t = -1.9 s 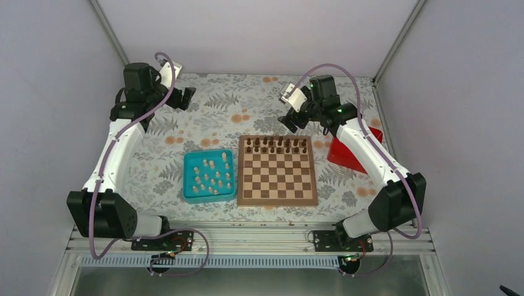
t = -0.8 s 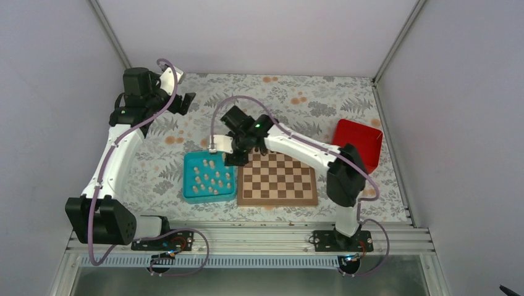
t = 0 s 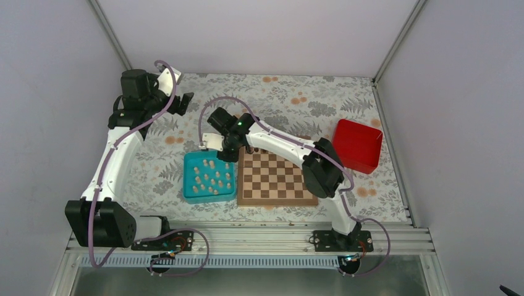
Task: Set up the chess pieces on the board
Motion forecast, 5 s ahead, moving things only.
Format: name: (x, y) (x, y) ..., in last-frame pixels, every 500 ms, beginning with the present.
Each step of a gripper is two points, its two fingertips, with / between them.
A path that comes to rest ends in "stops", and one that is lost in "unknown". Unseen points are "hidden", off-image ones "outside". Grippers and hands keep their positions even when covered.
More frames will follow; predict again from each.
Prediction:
robot's right gripper: (222, 159)/(223, 152) (224, 160)/(225, 153) (224, 158)/(225, 151) (222, 158)/(223, 152) (222, 155)/(222, 153) (224, 155)/(224, 153) (258, 149)/(259, 147) (282, 184)/(282, 182) (282, 187)/(282, 185) (282, 189)/(283, 187) (282, 192)/(284, 185)

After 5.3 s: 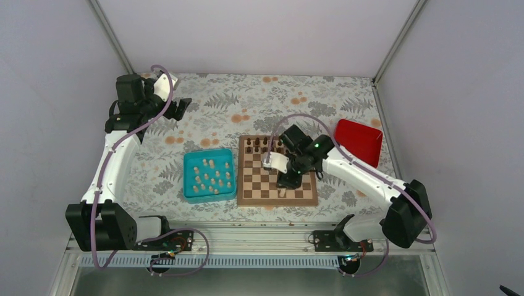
light wooden chess queen: (212, 164) (212, 164) (212, 164) (212, 164) (212, 164) (212, 164) hidden hidden hidden (273, 191) (273, 192)
robot's right gripper: (278, 186)/(280, 175) (235, 167)/(236, 155) (216, 168)/(217, 155) (210, 166)/(211, 154) (211, 164)/(211, 159) (213, 165)/(213, 163) (235, 159)/(235, 157) (266, 180)/(266, 178) (269, 185)/(270, 182) (271, 186)/(271, 183) (271, 189)/(271, 187)

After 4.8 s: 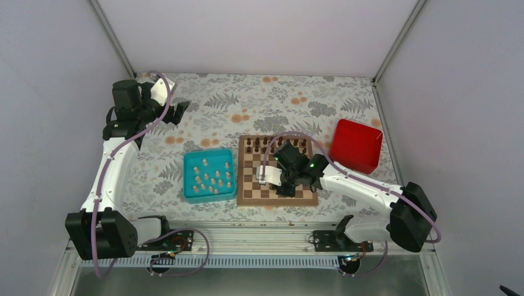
robot's right gripper: (271, 187)/(271, 185) (272, 191)/(272, 189) (272, 194)/(273, 187) (258, 171)/(259, 156) (227, 158)/(229, 144) (214, 164)/(215, 152) (208, 169)/(209, 158) (204, 169)/(204, 157) (204, 164)/(204, 160) (210, 159)/(210, 157) (242, 181)/(242, 178)

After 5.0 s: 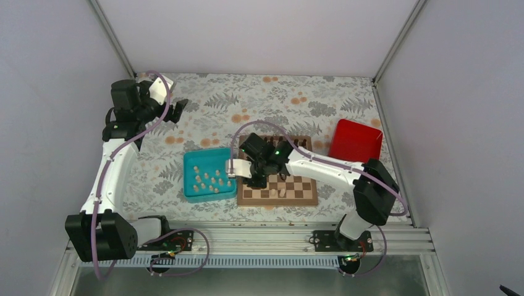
robot's right gripper: (243, 182)/(243, 180) (248, 190)/(248, 188) (247, 193)/(247, 191) (246, 194)/(246, 191) (239, 187)/(238, 176) (205, 170)/(205, 159) (199, 174)/(198, 164) (192, 168)/(192, 160) (194, 170)/(194, 164) (196, 171)/(196, 168) (200, 156)/(201, 154)

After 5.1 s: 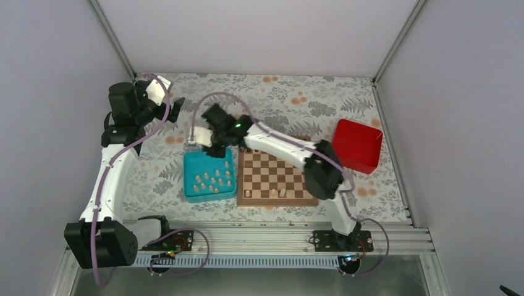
robot's right gripper: (205, 149)/(205, 147) (277, 158)/(278, 155) (304, 184)/(305, 181) (307, 188)/(308, 186) (307, 193)/(307, 191) (307, 197)/(309, 188) (283, 159)/(286, 146) (221, 168)/(220, 157) (218, 178)/(217, 171) (221, 182)/(220, 176) (222, 184)/(221, 178)

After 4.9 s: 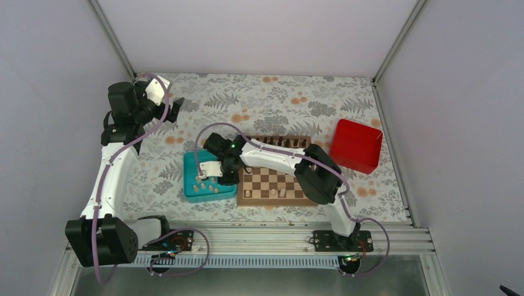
robot's right gripper: (222, 184)/(221, 178) (221, 184)/(221, 180) (221, 181)/(220, 179) (238, 156)/(239, 153) (264, 182)/(264, 180) (265, 188)/(265, 186) (266, 191)/(266, 188) (266, 192)/(266, 190) (265, 193)/(265, 190) (264, 190)/(263, 179) (236, 169)/(236, 156)

